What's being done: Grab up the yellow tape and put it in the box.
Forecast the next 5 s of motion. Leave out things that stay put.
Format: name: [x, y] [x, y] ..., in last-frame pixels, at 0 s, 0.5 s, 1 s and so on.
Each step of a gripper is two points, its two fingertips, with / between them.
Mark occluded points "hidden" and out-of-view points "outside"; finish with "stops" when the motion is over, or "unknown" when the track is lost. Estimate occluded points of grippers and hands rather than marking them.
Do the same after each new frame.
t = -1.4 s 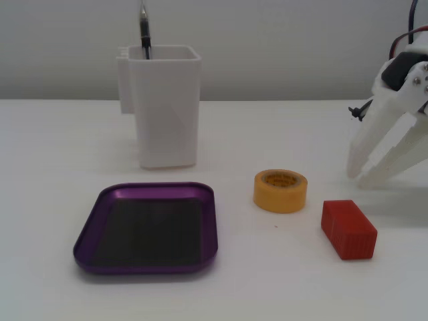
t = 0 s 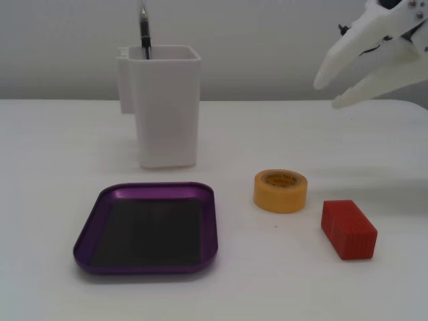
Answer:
yellow tape roll: [280, 191] [280, 191] [280, 191] [288, 192] [303, 177] [216, 82] [150, 175] [150, 184] [150, 194] [150, 201] [150, 201]
white robot gripper: [318, 88]/[334, 106] [284, 149]/[322, 154] [284, 176]/[325, 174] [296, 189]/[328, 191] [310, 181]/[329, 183] [222, 87]/[246, 104] [160, 179]/[179, 188] outside outside outside [334, 54]/[364, 85]

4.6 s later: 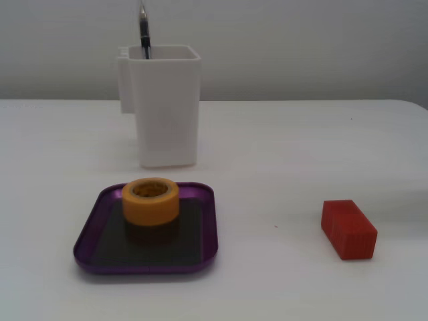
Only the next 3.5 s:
white robot gripper: outside [331, 88]/[362, 117] [334, 162]/[358, 184] [350, 176]/[360, 186] stops

